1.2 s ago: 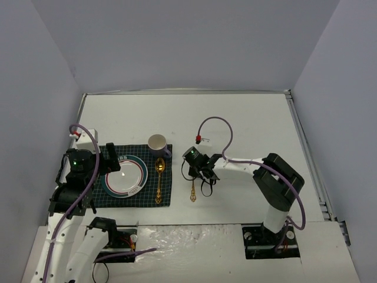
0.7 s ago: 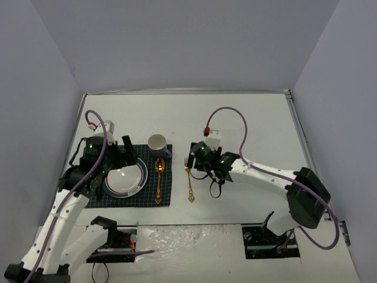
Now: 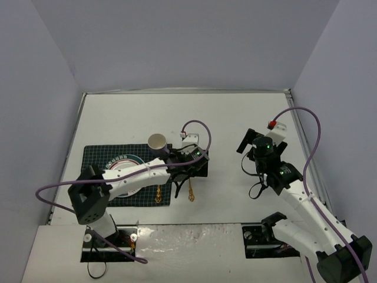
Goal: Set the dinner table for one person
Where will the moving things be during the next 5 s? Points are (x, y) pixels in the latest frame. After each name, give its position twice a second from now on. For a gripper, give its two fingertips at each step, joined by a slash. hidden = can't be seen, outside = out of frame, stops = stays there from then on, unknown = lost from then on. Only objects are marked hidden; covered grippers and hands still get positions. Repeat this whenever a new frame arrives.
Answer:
gold fork: (189, 179) (189, 179) (189, 179) (184, 175) (153, 165) (107, 162) (89, 172) (89, 177) stops
left gripper: (204, 176)/(179, 173) (199, 179)/(182, 177) (193, 178)/(187, 176) (186, 172)/(182, 171) (156, 161)/(152, 160) (109, 157)/(105, 157) (92, 167)/(88, 167) (91, 172)/(87, 172) (92, 173)/(88, 173) (93, 173)/(86, 173) (93, 168)/(82, 169)
right gripper: (239, 152)/(273, 158) (237, 157)/(272, 162) (237, 159)/(272, 163) (237, 160)/(271, 163) (234, 160)/(260, 164) (226, 164)/(240, 166) (217, 171)/(231, 171) stops

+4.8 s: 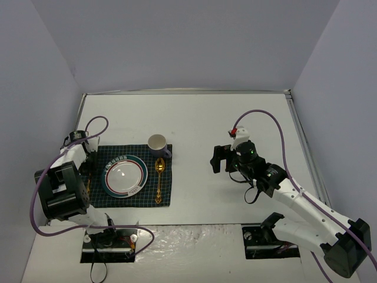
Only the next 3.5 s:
left gripper: (94, 173)/(85, 173) (92, 160)/(78, 162) (93, 157)/(75, 160) (93, 163)/(77, 165) (84, 144)/(62, 149) (76, 147)/(55, 151) (73, 182)/(57, 185) (74, 182)/(59, 183)
right gripper: (216, 173)/(229, 172) (216, 172)/(229, 172) (214, 171)/(227, 170) (214, 171)/(227, 170) (226, 165)/(240, 166) (256, 163)/(270, 169) (275, 169)/(288, 176) (274, 172)/(287, 179)

